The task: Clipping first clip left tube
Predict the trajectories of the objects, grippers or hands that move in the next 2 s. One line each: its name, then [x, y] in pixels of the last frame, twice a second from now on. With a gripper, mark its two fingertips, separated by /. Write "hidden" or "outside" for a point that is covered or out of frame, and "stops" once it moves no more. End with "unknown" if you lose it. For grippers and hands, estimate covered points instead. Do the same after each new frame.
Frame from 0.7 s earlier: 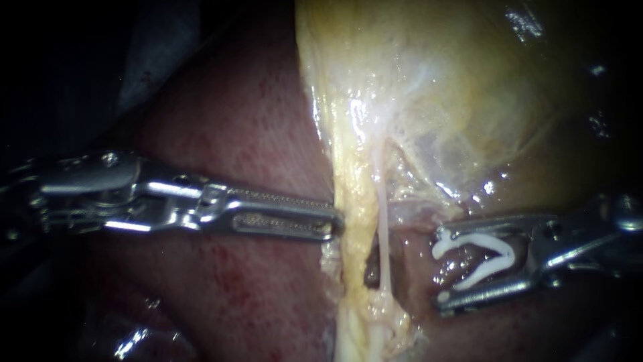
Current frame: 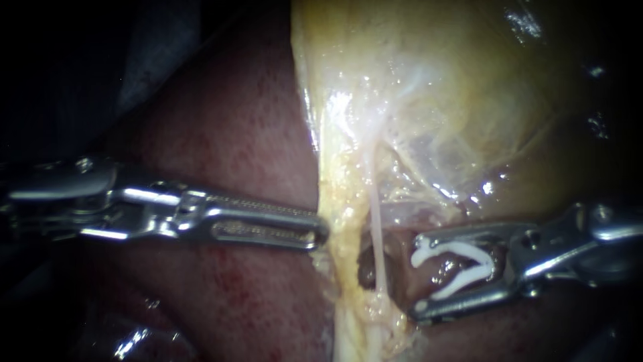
white surgical clip: [453, 269] [413, 285] [380, 289] [353, 295] [337, 303]
yellowish cystic duct: [345, 241] [321, 244] [315, 245] stops
left gripper: [328, 228]/[325, 240] [301, 239]/[295, 252] [294, 245]/[288, 258] stops
right gripper: [415, 242]/[414, 315] [379, 261]/[371, 326] [349, 266]/[339, 329] [326, 270]/[312, 331] [309, 280]/[295, 339]

